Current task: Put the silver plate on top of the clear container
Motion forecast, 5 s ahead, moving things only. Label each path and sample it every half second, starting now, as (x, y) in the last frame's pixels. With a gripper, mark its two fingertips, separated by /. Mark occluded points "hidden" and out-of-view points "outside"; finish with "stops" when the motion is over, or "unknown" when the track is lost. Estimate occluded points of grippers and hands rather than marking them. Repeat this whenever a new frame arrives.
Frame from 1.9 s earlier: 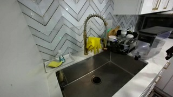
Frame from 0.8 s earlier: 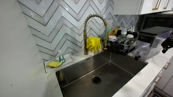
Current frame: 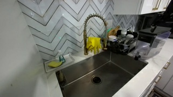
gripper: (170, 32)/(152, 32) (169, 32)/(151, 32) (149, 31)/(134, 31) (134, 31)/(123, 28) (131, 34)/(121, 30) (130, 35)/(121, 31) (126, 38)/(119, 33) (123, 40)/(118, 34) (123, 40)/(118, 34) (123, 42)/(118, 37) (123, 42)/(118, 37)

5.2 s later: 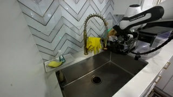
silver plate: (121, 44) (121, 44) (121, 44) (121, 43) (121, 43) (121, 41) (121, 37) (123, 29) (131, 23) (142, 17) (151, 13)
gripper: (123, 42)/(118, 37) (122, 42)/(118, 37) (121, 41)/(119, 38) (121, 39)/(118, 36) (120, 38)/(119, 36) (120, 36)/(120, 36) (120, 32)/(120, 32) (121, 25)/(121, 24) (128, 19)/(127, 18) (139, 13)/(138, 14) (142, 13)/(141, 13)

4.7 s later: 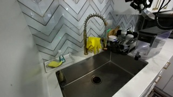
silver plate: (148, 14) (154, 13) (160, 11) (166, 8) (166, 8) (166, 8) (168, 10) (170, 12) (169, 16) (166, 22) (164, 26)
gripper: (142, 13)/(141, 13) (142, 13)/(141, 13) (153, 9)/(152, 10) (158, 8)/(157, 8) (158, 7)/(157, 8) (158, 8)/(157, 8) (158, 8)/(157, 9) (167, 13)/(166, 14) (163, 20)/(162, 21) (158, 25)/(158, 26) (155, 27)/(154, 27)

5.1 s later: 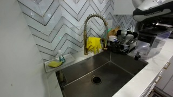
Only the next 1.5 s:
gripper: (155, 27)/(154, 27) (158, 24)/(151, 27) (156, 22)/(144, 27) (159, 15)/(145, 19)

